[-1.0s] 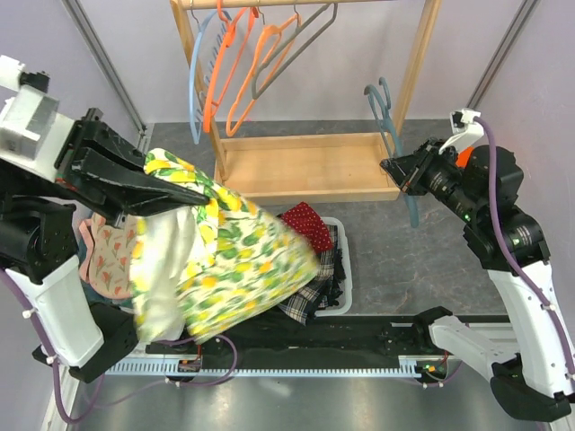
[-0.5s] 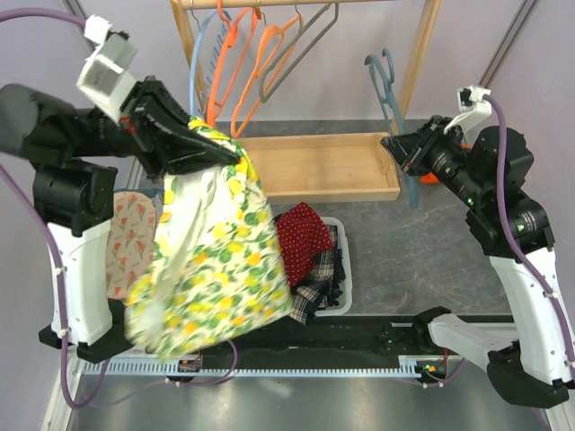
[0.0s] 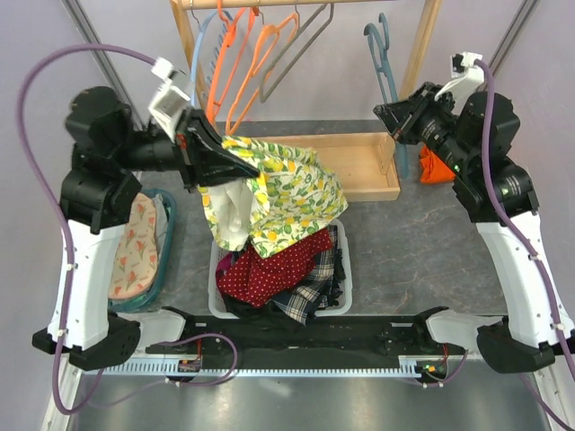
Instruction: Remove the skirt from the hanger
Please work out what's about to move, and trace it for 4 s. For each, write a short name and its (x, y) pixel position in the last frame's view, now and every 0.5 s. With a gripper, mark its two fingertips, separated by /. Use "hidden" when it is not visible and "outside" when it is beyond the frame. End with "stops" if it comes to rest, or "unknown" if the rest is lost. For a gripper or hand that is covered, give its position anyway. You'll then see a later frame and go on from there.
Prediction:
lemon-print skirt: (271, 192) (265, 215) (272, 258) (273, 271) (275, 273) (279, 272) (278, 270) (275, 267) (274, 266)
teal hanger: (387, 88) (390, 67) (383, 55) (377, 49) (375, 47) (366, 47) (371, 57) (377, 54) (380, 54)
robot's left gripper: (260, 170)/(260, 170) (256, 203)/(256, 203) (277, 242)/(277, 242) (272, 252)/(274, 259) (268, 237)/(277, 268) (270, 236)/(281, 267) (265, 209)/(279, 242) (234, 160)/(260, 195) (201, 174)/(232, 199)
robot's right gripper: (379, 108)/(381, 108) (379, 83)/(381, 83) (371, 64)/(372, 65) (370, 60)/(372, 61) (368, 67)/(371, 68) (364, 94)/(386, 106) (379, 146)/(404, 154) (385, 181)/(413, 187) (384, 192)/(415, 197)

